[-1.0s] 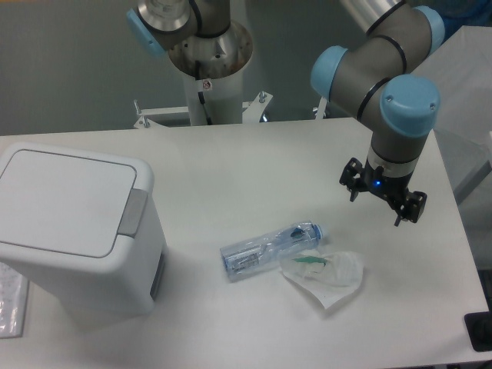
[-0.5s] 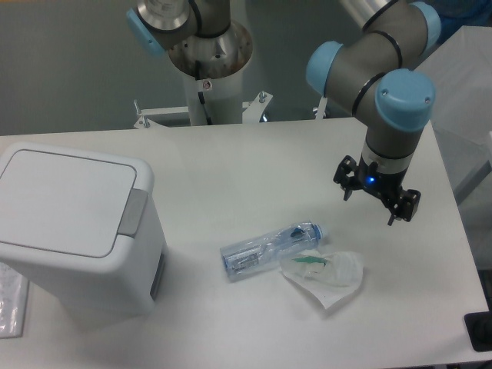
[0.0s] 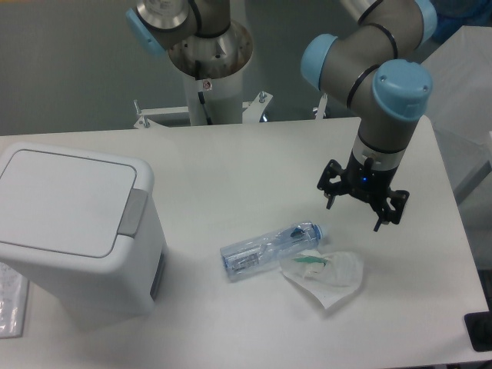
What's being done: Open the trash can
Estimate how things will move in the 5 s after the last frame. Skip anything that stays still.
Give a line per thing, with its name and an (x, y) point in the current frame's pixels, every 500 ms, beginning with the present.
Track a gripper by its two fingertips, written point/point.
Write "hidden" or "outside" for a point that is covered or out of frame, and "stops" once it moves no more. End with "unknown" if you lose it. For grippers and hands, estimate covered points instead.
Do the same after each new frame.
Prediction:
gripper: (375, 228)/(331, 208) (358, 232)/(309, 217) (301, 234)/(244, 214) (248, 233)/(191, 207) (227, 232)/(171, 206) (225, 228)/(170, 203) (213, 229)/(158, 205) (207, 231)/(153, 207) (203, 229)/(149, 206) (199, 229)/(146, 207) (198, 232)/(145, 210)

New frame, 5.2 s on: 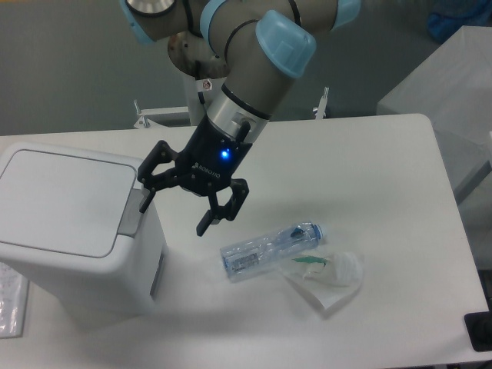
white trash can lid: (65, 202) (65, 202) (65, 202) (65, 202) (65, 202) (52, 196) (29, 184) (6, 173) stops
gripper: (198, 232)/(145, 210) (191, 238)/(139, 217) (190, 239)/(138, 219) (190, 239)/(138, 219) (191, 239)/(138, 219) (190, 239)/(138, 219) (191, 239)/(139, 219) (197, 241)/(140, 219) (275, 251)/(218, 234) (386, 247)/(331, 235) (406, 241)/(360, 221)

